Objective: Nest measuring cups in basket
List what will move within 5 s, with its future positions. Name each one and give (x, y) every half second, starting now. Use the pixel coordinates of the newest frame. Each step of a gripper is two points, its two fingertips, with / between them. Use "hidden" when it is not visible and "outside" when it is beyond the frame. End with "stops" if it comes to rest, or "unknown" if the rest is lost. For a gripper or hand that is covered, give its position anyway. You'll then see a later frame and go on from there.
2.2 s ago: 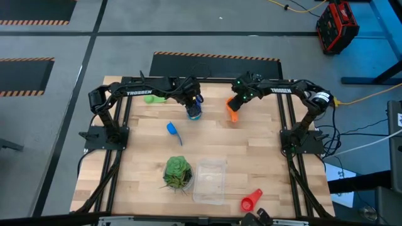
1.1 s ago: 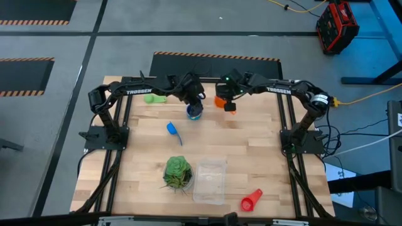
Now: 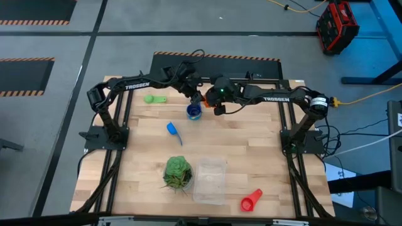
orange measuring cup: (210, 102) (210, 102) (210, 102) (210, 102) (210, 101) (210, 99) (213, 91) (219, 86) (226, 81) (229, 73) (232, 65)
robot's left gripper: (204, 98)/(205, 100) (203, 97)/(205, 99) (204, 98)/(204, 98) (204, 98)/(204, 98) (204, 98)/(204, 98) (204, 97)/(204, 97) (205, 91)/(205, 91) (213, 85)/(213, 85) (219, 87)/(219, 87) (217, 72)/(217, 72) (218, 63)/(218, 63)
robot's right gripper: (207, 94)/(207, 93) (206, 94)/(206, 94) (206, 94)/(206, 94) (206, 95)/(206, 94) (206, 97)/(206, 93) (209, 95)/(208, 90) (231, 88)/(231, 83) (253, 86)/(256, 82) (253, 85)/(255, 82) (253, 84)/(255, 81) (255, 77)/(256, 75)

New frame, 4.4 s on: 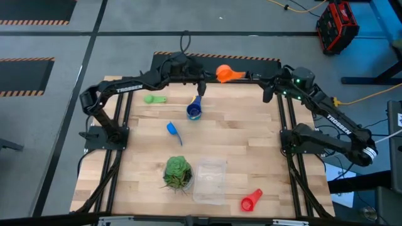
orange measuring cup: (228, 74) (231, 66) (234, 64) (236, 67) (237, 68) (237, 68) (237, 66) (236, 64) (232, 66) (221, 71) (210, 80)
robot's left gripper: (217, 76)/(217, 76) (217, 63)/(217, 63) (220, 67)/(220, 67) (222, 72)/(222, 72) (222, 72)/(222, 72) (222, 72)/(222, 72) (222, 72)/(222, 72) (222, 70)/(222, 72) (214, 68)/(215, 71) (200, 71)/(201, 73) (192, 87)/(193, 89)
robot's right gripper: (256, 82)/(259, 79) (255, 79)/(256, 76) (250, 79)/(250, 75) (246, 76)/(246, 71) (247, 75)/(247, 70) (248, 75)/(248, 69) (248, 72)/(248, 72) (247, 72)/(247, 72) (245, 65)/(245, 65) (237, 68)/(237, 68) (216, 76)/(216, 76)

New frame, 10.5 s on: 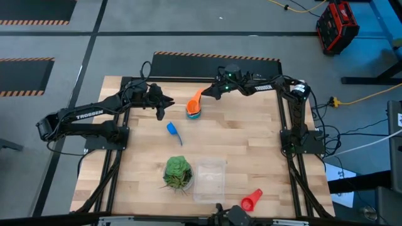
robot's right gripper: (201, 94)/(202, 92) (204, 88)/(205, 87) (209, 82)/(208, 82) (218, 95)/(215, 95) (230, 119)/(230, 116) (245, 148)/(246, 145) (254, 176)/(256, 173) (247, 188)/(248, 184) (245, 197)/(245, 193) (245, 200)/(244, 196) (244, 201)/(243, 196)

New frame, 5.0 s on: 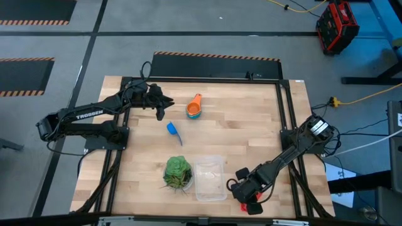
red measuring cup: (251, 201) (250, 201) (251, 197) (252, 178) (243, 146) (231, 119) (218, 120) (210, 122) (203, 127) (198, 130) (198, 130)
robot's right gripper: (244, 201)/(243, 196) (244, 199)/(244, 197) (245, 194)/(245, 194) (246, 176)/(246, 176) (237, 145)/(237, 145) (225, 113)/(225, 113) (212, 113)/(211, 113) (206, 124)/(206, 123) (204, 126)/(203, 124) (205, 126)/(202, 123) (214, 118)/(211, 114)

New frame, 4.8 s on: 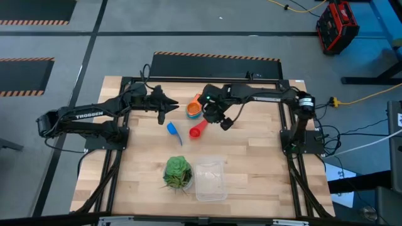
robot's left gripper: (179, 103)/(179, 106) (188, 104)/(188, 107) (197, 111)/(198, 114) (191, 120)/(193, 123) (190, 121)/(192, 123) (182, 123)/(185, 125) (177, 122)/(179, 123) (178, 129)/(181, 129) (177, 133)/(180, 133) (178, 138)/(181, 138) (179, 140)/(182, 140)
robot's right gripper: (210, 122)/(207, 118) (224, 115)/(222, 111) (236, 119)/(234, 115) (235, 123)/(234, 118) stops

